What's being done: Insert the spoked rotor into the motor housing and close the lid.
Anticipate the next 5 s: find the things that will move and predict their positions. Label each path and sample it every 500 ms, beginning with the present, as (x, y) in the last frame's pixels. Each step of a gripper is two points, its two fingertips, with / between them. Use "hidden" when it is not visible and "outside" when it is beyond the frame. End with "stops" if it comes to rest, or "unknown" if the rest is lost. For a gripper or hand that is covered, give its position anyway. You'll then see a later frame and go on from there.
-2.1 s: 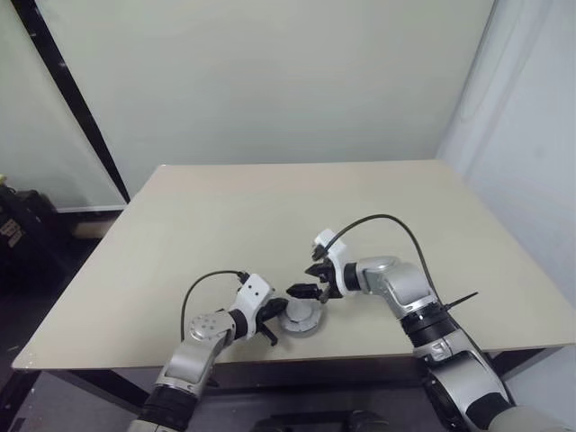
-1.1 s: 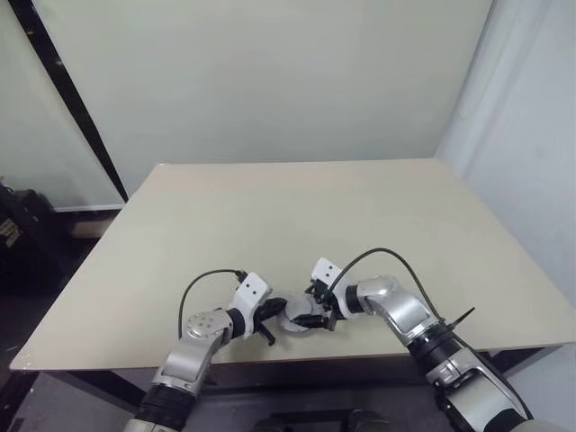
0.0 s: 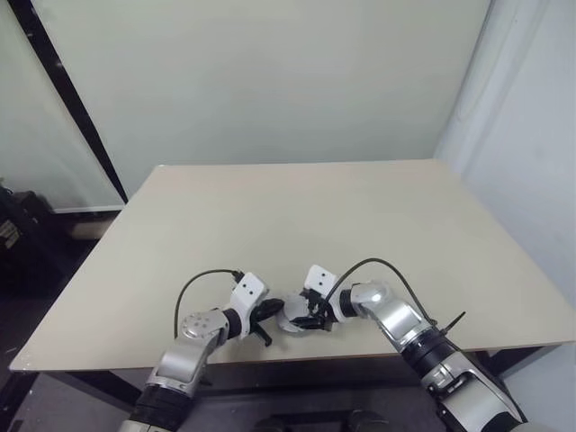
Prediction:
grey round motor housing with lid: (297, 316) (299, 316) (301, 316) (300, 315) (295, 316) (289, 316) (283, 316) (282, 316) (283, 315) (294, 307) (295, 307)
left gripper: (283, 301)/(284, 304) (284, 304)/(285, 307) (284, 303)/(285, 307) (285, 300)/(286, 303) (284, 299)/(284, 301) (279, 297)/(280, 300) (273, 295)/(274, 298) (272, 296)/(273, 298) (271, 297)/(272, 300) (278, 298)/(279, 301) (269, 292)/(270, 296)
right gripper: (290, 321)/(300, 293) (292, 322)/(305, 292) (288, 295)/(306, 277) (312, 294)/(321, 298) (304, 300)/(321, 316) (299, 307)/(310, 320) (294, 312)/(302, 322) (294, 311)/(302, 321) (294, 309)/(301, 318) (306, 292)/(313, 296) (306, 299)/(323, 278)

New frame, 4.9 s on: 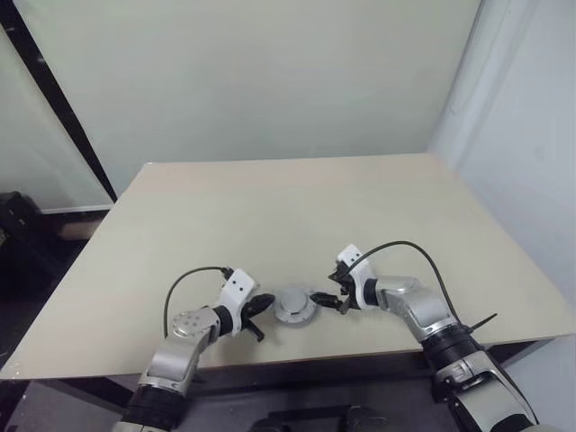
left gripper: (274, 295)/(275, 299) (251, 281)/(252, 283) (252, 283)/(253, 286) (253, 286)/(254, 289) (256, 288)/(256, 291) (273, 289)/(274, 293) (285, 293)/(286, 295) (284, 293)/(285, 295) (285, 293)/(286, 295) (282, 292)/(283, 295) (280, 290)/(281, 293)
right gripper: (310, 296)/(328, 277) (292, 312)/(305, 281) (291, 312)/(302, 283) (289, 312)/(299, 285) (287, 312)/(296, 286) (289, 312)/(296, 285) (291, 313)/(299, 286) (291, 295)/(308, 277) (303, 295)/(320, 306) (297, 293)/(313, 313) (295, 292)/(306, 307)

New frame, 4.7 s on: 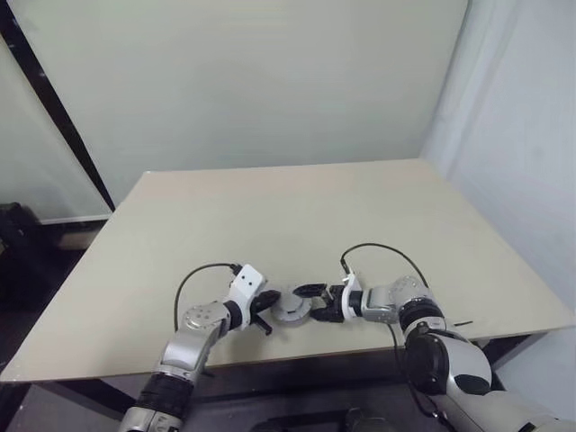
grey round motor housing with lid: (291, 307) (287, 302) (283, 302) (275, 279) (268, 267) (268, 270) (269, 271) (270, 273) (235, 269) (201, 265) (196, 272)
left gripper: (280, 292)/(281, 295) (280, 289)/(281, 292) (245, 280)/(261, 285) (238, 278)/(249, 284) (254, 270)/(253, 281) (259, 263)/(257, 277) (260, 263)/(259, 275) (264, 265)/(262, 275) (234, 261)/(234, 272) (203, 257)/(206, 268) (190, 267)/(195, 279)
right gripper: (292, 292)/(309, 313) (297, 292)/(305, 303) (296, 292)/(302, 302) (290, 274)/(295, 285) (283, 266)/(287, 277) (281, 268)/(286, 279) (283, 266)/(287, 280) (282, 260)/(292, 283) (277, 278)/(292, 276) (272, 295)/(292, 269) (274, 299)/(293, 272)

